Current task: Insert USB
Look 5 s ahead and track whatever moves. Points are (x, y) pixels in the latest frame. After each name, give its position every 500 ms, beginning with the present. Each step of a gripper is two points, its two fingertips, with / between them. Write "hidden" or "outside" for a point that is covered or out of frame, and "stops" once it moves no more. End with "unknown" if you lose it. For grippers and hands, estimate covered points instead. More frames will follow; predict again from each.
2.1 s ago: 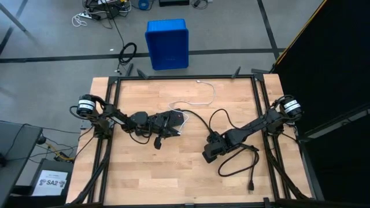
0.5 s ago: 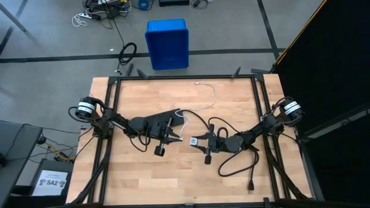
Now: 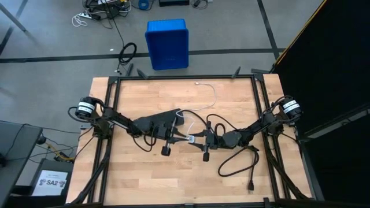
robot's left gripper: (188, 138)/(188, 138) (189, 137)/(189, 137) (191, 137)/(191, 137) (192, 138)/(192, 138) (193, 139)/(193, 139) (193, 135)/(192, 140) (193, 133)/(192, 137) (193, 131)/(192, 134) (193, 130)/(192, 133) stops

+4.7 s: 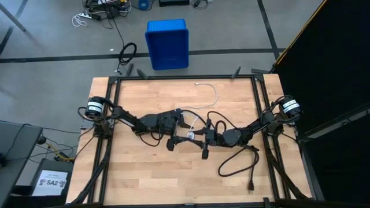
white USB charger: (191, 135) (191, 135) (191, 134) (191, 134) (191, 133) (191, 134) (191, 133) (190, 131) (190, 130) (187, 127) (181, 124)
white USB cable: (198, 107) (198, 107) (198, 107) (198, 107) (198, 107) (198, 107) (198, 107) (198, 107) (198, 107) (197, 104) (194, 100)
robot's left gripper: (193, 128)/(191, 138) (193, 125)/(191, 135) (192, 127)/(192, 131) (192, 130)/(192, 131) (192, 131)/(192, 131) (192, 133)/(192, 133) (192, 133)/(192, 133) (192, 129)/(191, 135) (191, 123)/(189, 132) (182, 117)/(181, 125) (160, 116)/(160, 121)
robot's right gripper: (188, 138)/(188, 133) (188, 138)/(188, 133) (188, 138)/(189, 133) (188, 137)/(188, 133) (188, 136)/(188, 131) (188, 137)/(188, 132) (187, 136)/(188, 131) (187, 133)/(188, 128) (187, 132)/(188, 128) (186, 132)/(187, 128) (180, 126)/(179, 121)

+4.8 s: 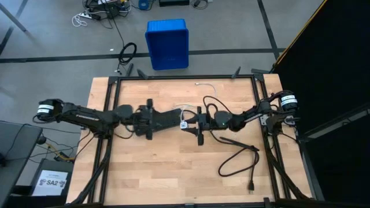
white USB charger: (184, 125) (175, 123) (170, 121) (171, 119) (171, 118) (172, 118) (171, 117) stops
white USB cable: (196, 102) (191, 97) (189, 94) stops
robot's left gripper: (169, 116)/(169, 122) (158, 119)/(158, 123) stops
robot's right gripper: (181, 127)/(181, 123) (171, 126)/(170, 122) (169, 122)/(168, 119) (169, 121)/(168, 118) (171, 119)/(170, 116) (170, 121)/(169, 117) stops

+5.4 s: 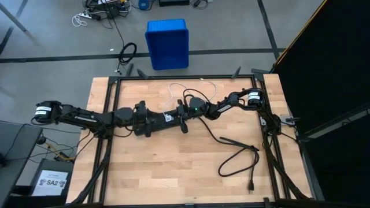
robot's left gripper: (162, 115)/(162, 118) (169, 116)/(171, 122) (170, 117)/(171, 122) (170, 117)/(171, 122) (169, 116)/(170, 120) (169, 117)/(169, 119) (169, 120)/(169, 121) (169, 120)/(169, 120) (170, 121)/(170, 121) stops

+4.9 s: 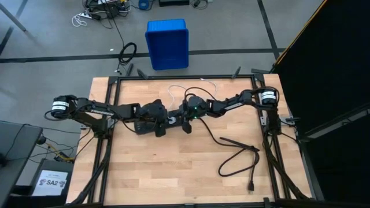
robot's left gripper: (172, 120)/(172, 120) (173, 120)/(173, 120) (176, 118)/(176, 118) (175, 118)/(175, 118) (175, 120)/(175, 120) (175, 121)/(175, 121) (180, 120)/(180, 121) (179, 121)/(180, 125) (175, 121)/(176, 125) (173, 119)/(173, 124) (172, 114)/(174, 124)
robot's right gripper: (173, 122)/(173, 116) (178, 118)/(179, 113) (181, 120)/(182, 116) (180, 120)/(181, 115) (180, 119)/(180, 115) (179, 118)/(180, 114) (179, 118)/(180, 115) (182, 117)/(183, 112) stops

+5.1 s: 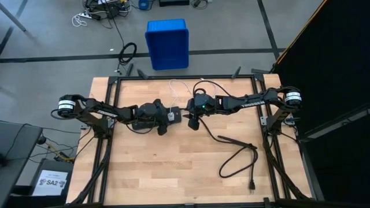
robot's left gripper: (172, 113)/(175, 123) (168, 109)/(171, 119) (159, 107)/(161, 115) (156, 109)/(158, 116) (156, 109)/(158, 115) (155, 106)/(157, 112) (155, 106)/(157, 112) (157, 108)/(159, 114) (163, 110)/(165, 118) (170, 112)/(173, 121) (174, 111)/(176, 120)
robot's right gripper: (183, 115)/(185, 111) (183, 119)/(184, 114) (192, 113)/(193, 108) (214, 110)/(215, 106) (216, 110)/(217, 106) (217, 108)/(218, 104) (217, 106)/(218, 103) (211, 108)/(212, 105) (194, 112)/(195, 108) (188, 113)/(189, 109) (188, 113)/(189, 110)

